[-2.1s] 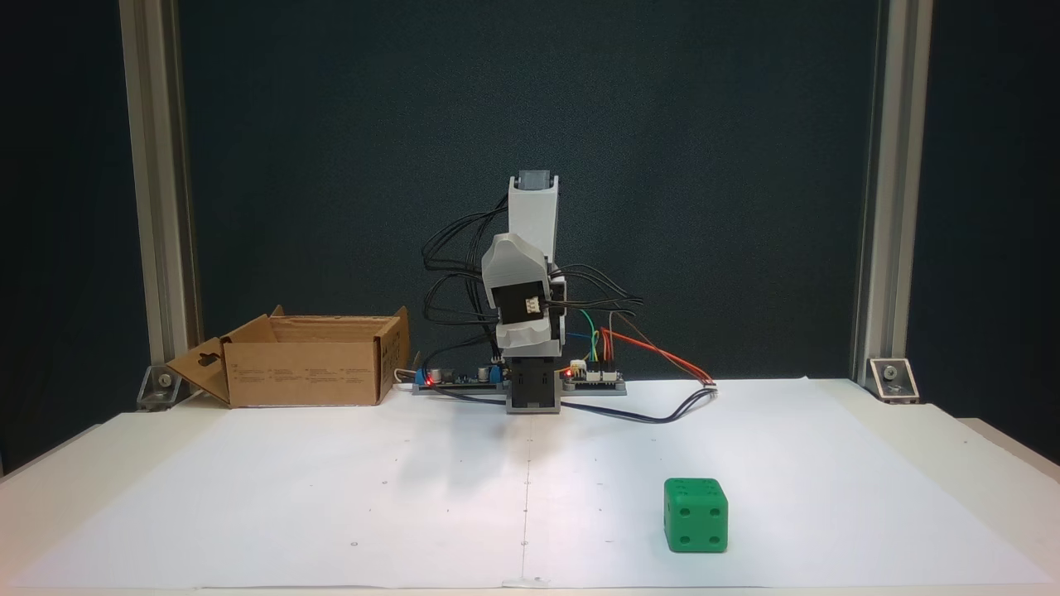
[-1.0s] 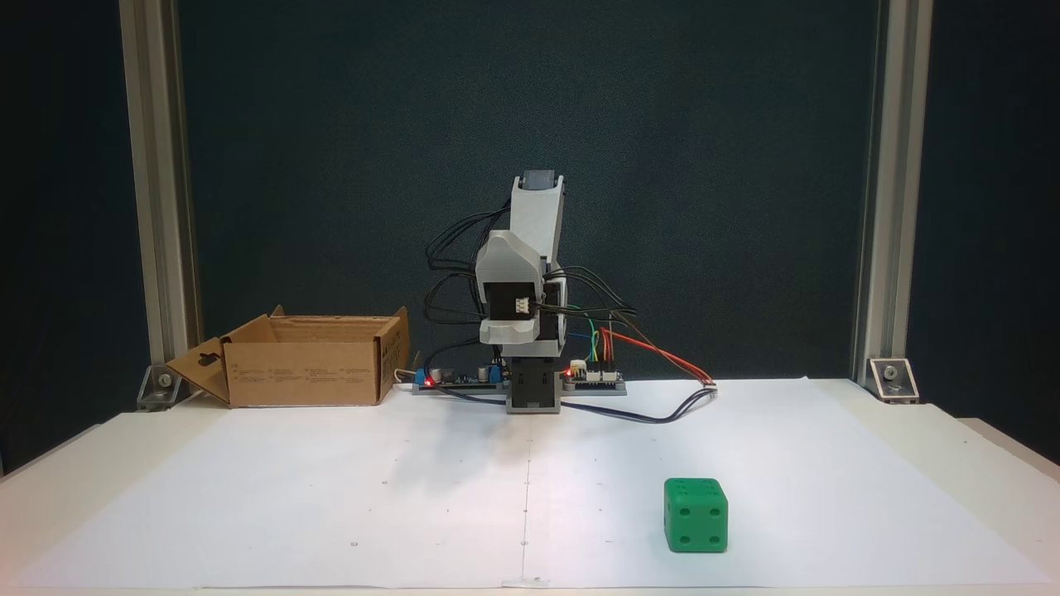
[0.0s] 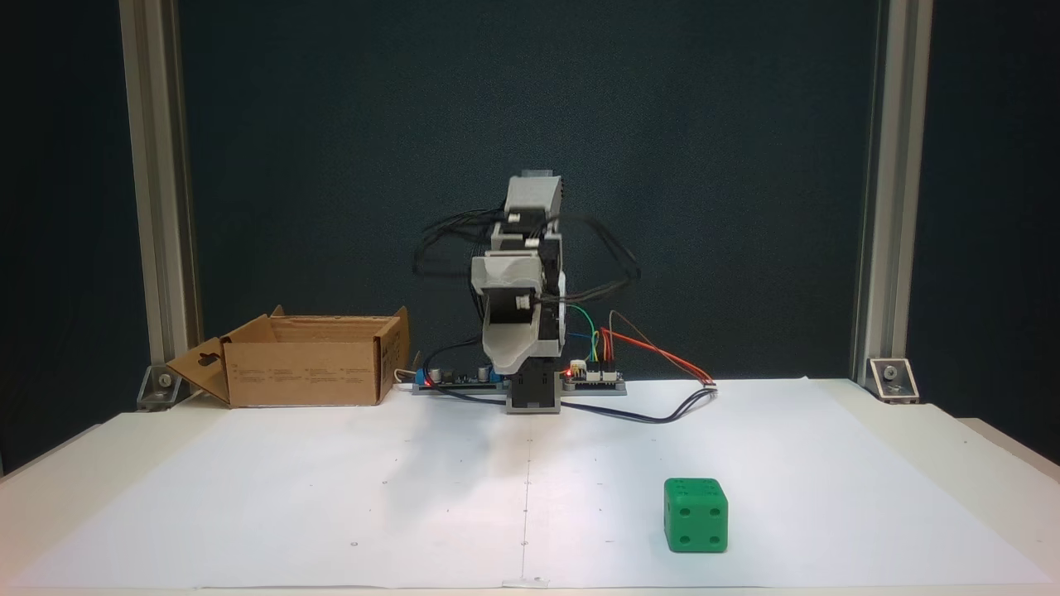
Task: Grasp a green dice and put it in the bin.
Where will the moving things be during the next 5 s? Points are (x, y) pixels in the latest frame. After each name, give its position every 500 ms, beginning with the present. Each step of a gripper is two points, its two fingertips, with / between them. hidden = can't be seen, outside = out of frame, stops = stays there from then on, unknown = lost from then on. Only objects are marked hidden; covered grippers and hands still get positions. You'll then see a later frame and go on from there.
gripper: (506, 205)/(508, 281) (511, 250)/(522, 306) (612, 262)/(614, 300) (699, 326)/(689, 353) (745, 319)/(732, 352) (756, 361)/(740, 385) (758, 384)/(741, 402) (758, 396)/(742, 413) (772, 488)/(753, 489) (776, 521)/(757, 517) (776, 555)/(756, 543)

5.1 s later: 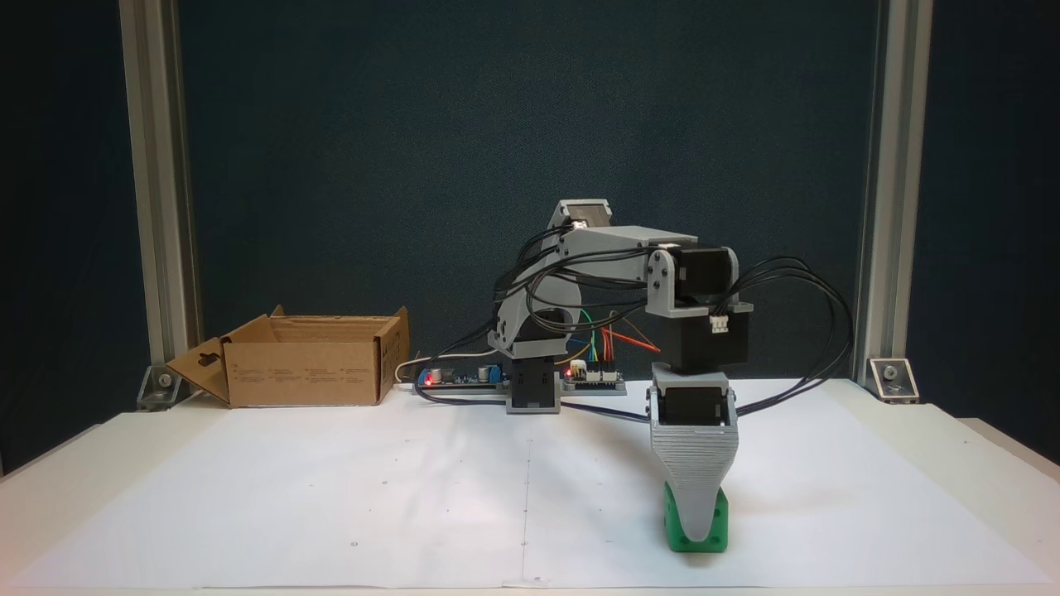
green dice: (696, 515) (696, 515) (680, 432) (598, 304) (437, 279) (343, 258) hidden hidden hidden hidden hidden
gripper: (777, 559)/(757, 547) (777, 574)/(763, 566) (755, 557)/(747, 552) (670, 261)/(672, 282) (357, 250)/(380, 274) (238, 226)/(263, 245) (240, 308)/(264, 319) (224, 312)/(274, 331) (226, 142)/(271, 196) (425, 100)/(451, 182) (519, 158)/(529, 238)

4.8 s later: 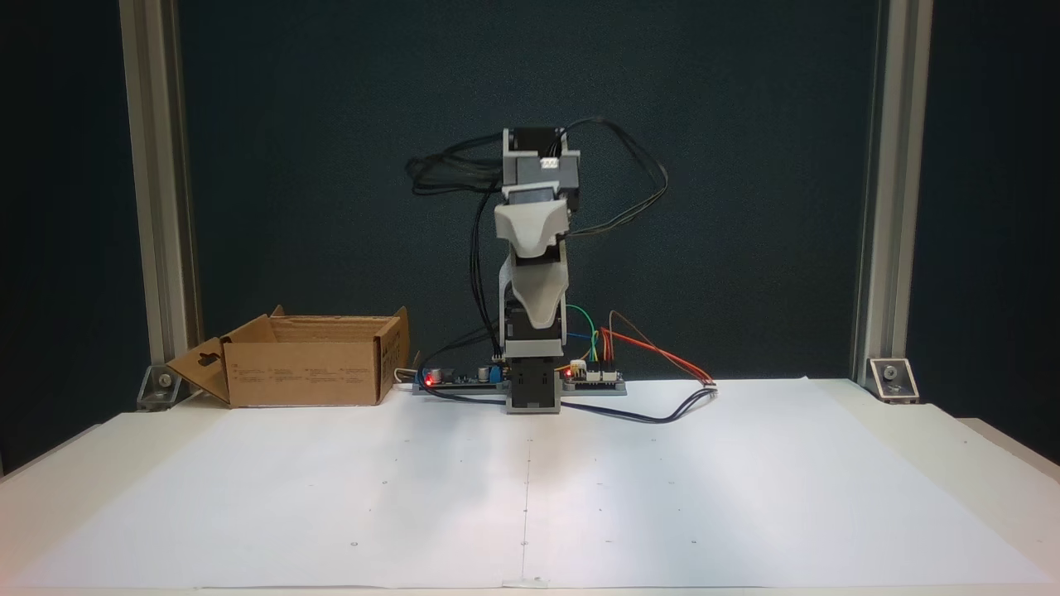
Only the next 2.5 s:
gripper: (544, 183)/(551, 258) (512, 165)/(522, 245) (490, 126)/(498, 206) (499, 159)/(504, 229) (505, 185)/(510, 250) (507, 185)/(511, 247)

